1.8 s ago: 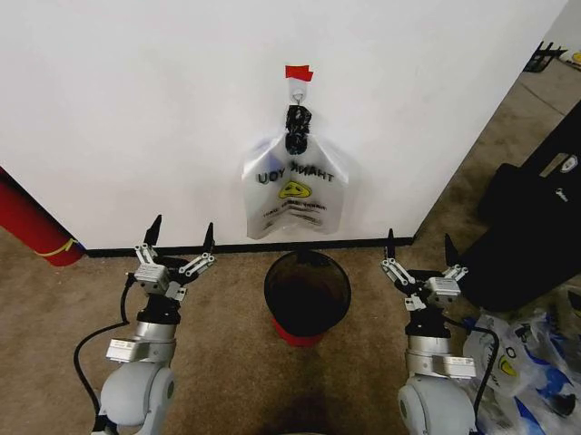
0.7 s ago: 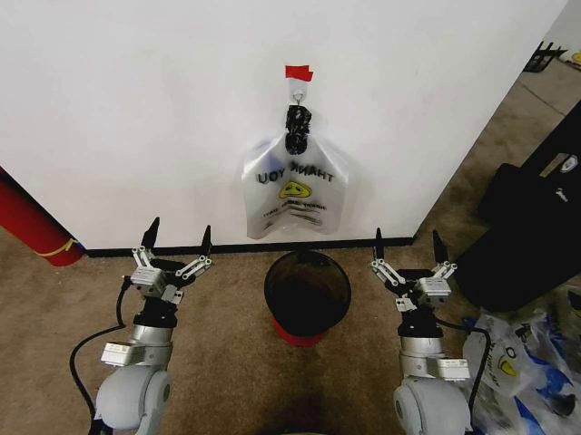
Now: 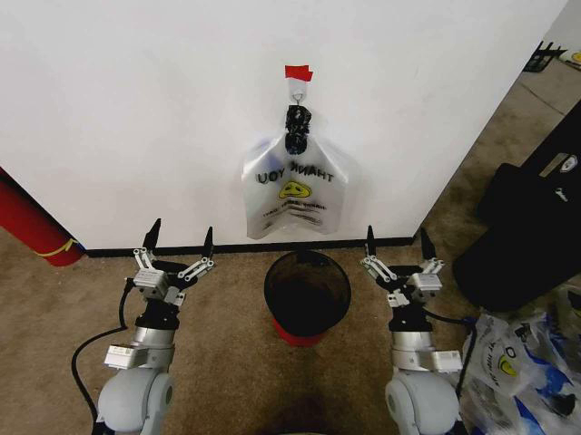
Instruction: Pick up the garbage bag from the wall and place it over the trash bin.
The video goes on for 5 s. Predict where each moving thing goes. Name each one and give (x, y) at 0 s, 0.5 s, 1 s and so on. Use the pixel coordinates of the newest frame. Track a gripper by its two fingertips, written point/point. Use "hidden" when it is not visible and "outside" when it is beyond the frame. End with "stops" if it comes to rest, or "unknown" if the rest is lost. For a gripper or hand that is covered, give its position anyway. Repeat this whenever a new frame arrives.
robot's left gripper: (161, 221)/(208, 228) (162, 225)/(209, 231) (162, 228)/(209, 233) (164, 230)/(210, 235) (164, 232)/(210, 238) (165, 235)/(211, 241) (170, 238)/(216, 244) stops
robot's right gripper: (419, 231)/(373, 230) (371, 198)/(332, 199) (326, 165)/(292, 164) (313, 165)/(290, 159) (306, 159)/(285, 154) (296, 149)/(291, 148) (294, 147)/(294, 147) (293, 148)/(293, 148) (288, 155)/(272, 156) (304, 161)/(278, 153) (302, 148)/(284, 138)

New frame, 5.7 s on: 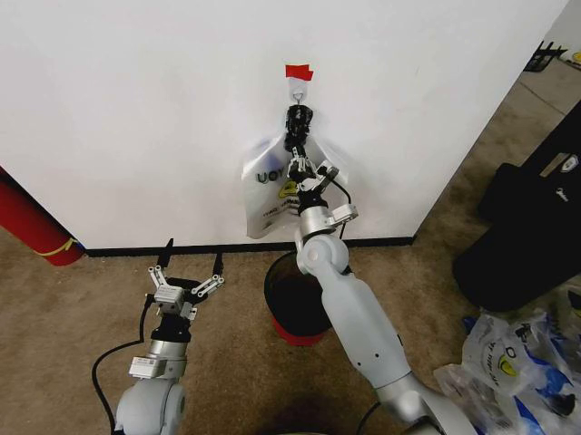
clear plastic bag with blue handles: (296, 188) (293, 184) (306, 186) (320, 195) (329, 211) (330, 211) (328, 202) (322, 202) (312, 196) stops
robot's left gripper: (173, 241)/(218, 247) (165, 240)/(211, 246) (165, 240)/(212, 246) (156, 241)/(206, 249) (155, 243)/(205, 250) (158, 241)/(207, 248) (159, 242)/(207, 248) (161, 242)/(209, 248) stops
robot's right gripper: (295, 139)/(295, 139) (295, 177)/(295, 177) (324, 226)/(324, 226) (342, 263)/(341, 263) (348, 295)/(347, 295) (353, 287)/(353, 287) (370, 266)/(366, 272) (383, 284)/(374, 309) (381, 218)/(352, 229) (341, 206)/(313, 220) (328, 208)/(314, 216)

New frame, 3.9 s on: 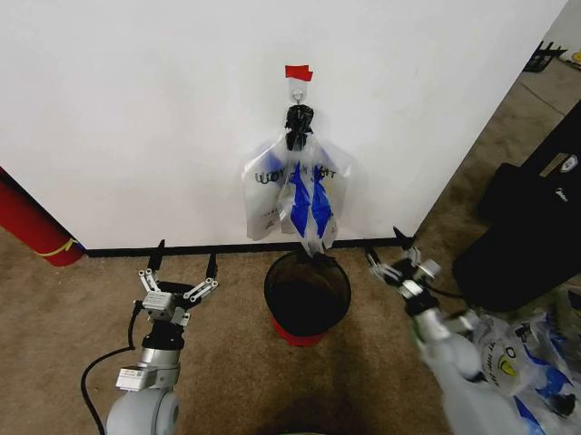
clear plastic bag with blue handles: (312, 196) (312, 196) (312, 196) (312, 197) (330, 196) (330, 196) (329, 196) (329, 196) (328, 196) (325, 198) (314, 206)
robot's left gripper: (165, 242)/(211, 248) (163, 239)/(209, 245) (162, 239)/(208, 245) (163, 239)/(209, 244) (200, 228)/(242, 234) (308, 236)/(345, 255) (293, 210)/(328, 219) (291, 214)/(319, 219) (295, 215)/(305, 216) (297, 214)/(297, 214) (251, 225)/(251, 225)
robot's right gripper: (392, 227)/(366, 239) (344, 209)/(315, 223) (331, 206)/(314, 215) (327, 212)/(325, 213) (357, 199)/(357, 199) (356, 208)/(356, 208) (355, 209)/(355, 209) (356, 208)/(356, 208) (360, 206)/(359, 206) (366, 206)/(366, 206) (381, 238)/(381, 238)

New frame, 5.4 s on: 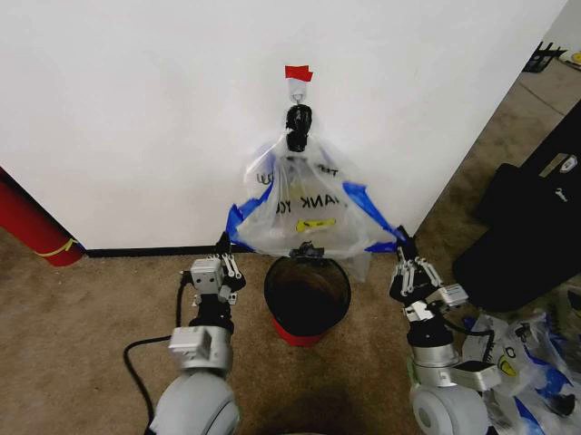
clear plastic bag with blue handles: (311, 216) (313, 222) (308, 240) (302, 257) (306, 278) (313, 299) (314, 307) stops
robot's left gripper: (227, 240)/(227, 240) (222, 238)/(223, 238) (224, 256)/(224, 256) (236, 280)/(237, 280) (255, 293)/(255, 293) (250, 319)/(250, 319) (248, 330)/(249, 330) (246, 322)/(246, 322) (246, 325)/(246, 325) (242, 338)/(254, 351) (238, 320)/(264, 351)
robot's right gripper: (394, 243)/(394, 243) (404, 216)/(404, 216) (368, 247)/(368, 247) (363, 268)/(363, 268) (389, 273)/(389, 274) (381, 313)/(381, 314) (379, 319)/(379, 319) (369, 305)/(369, 305) (365, 295)/(365, 295) (379, 293)/(371, 297) (391, 309)/(376, 332)

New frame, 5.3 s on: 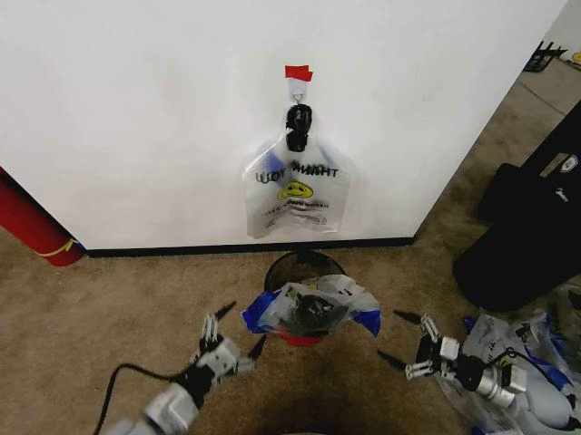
clear plastic bag with blue handles: (312, 306) (312, 306) (312, 306) (312, 306) (312, 306) (313, 288) (302, 302) (305, 296) (312, 301) (314, 305) (315, 305)
black mesh trash bin with red base: (307, 297) (307, 297) (307, 297) (307, 297) (307, 297) (295, 291) (284, 311) (290, 309) stops
robot's left gripper: (236, 309)/(264, 340) (227, 253)/(259, 275) (267, 246)/(294, 262) (281, 250)/(301, 263) (287, 258)/(293, 262) (261, 261)/(262, 261) (242, 293)/(243, 292) (252, 300)/(253, 299) (247, 290)/(257, 287) (296, 273)/(322, 296) (299, 279)/(324, 299)
robot's right gripper: (393, 318)/(381, 354) (435, 220)/(401, 233) (455, 225)/(410, 233) (448, 236)/(402, 247) (447, 241)/(402, 252) (443, 241)/(398, 252) (431, 240)/(388, 253) (434, 239)/(390, 252) (435, 238)/(392, 250) (441, 239)/(399, 248) (442, 243)/(399, 250)

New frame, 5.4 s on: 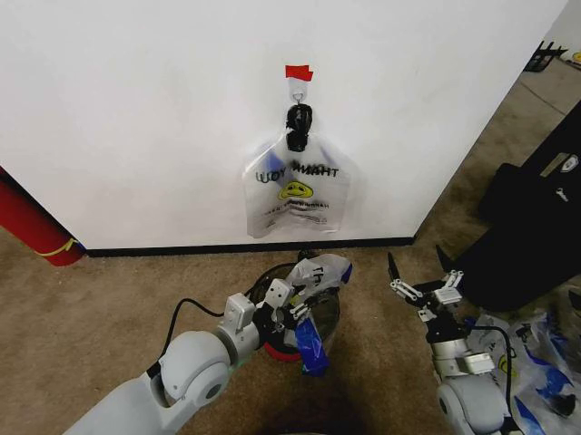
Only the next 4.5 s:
clear plastic bag with blue handles: (315, 305) (312, 306) (310, 307) (307, 308) (305, 308) (311, 307) (318, 283) (317, 275) (311, 291) (307, 297)
black mesh trash bin with red base: (293, 311) (294, 311) (294, 311) (294, 311) (294, 311) (307, 312) (329, 291) (333, 285) (329, 289) (326, 293)
robot's left gripper: (305, 287)/(317, 295) (296, 301)/(296, 301) (282, 296)/(283, 296) (281, 293)/(281, 293) (273, 291)/(273, 291) (277, 292)/(277, 292) (260, 283)/(260, 284) (260, 270)/(269, 274) (262, 250)/(286, 271) (264, 254)/(292, 276)
robot's right gripper: (434, 247)/(393, 256) (375, 277)/(345, 296) (340, 296)/(312, 311) (346, 305)/(318, 308) (336, 301)/(323, 301) (338, 301)/(338, 301) (368, 280)/(367, 279) (369, 266)/(369, 266) (363, 262)/(362, 263) (357, 264)/(357, 264)

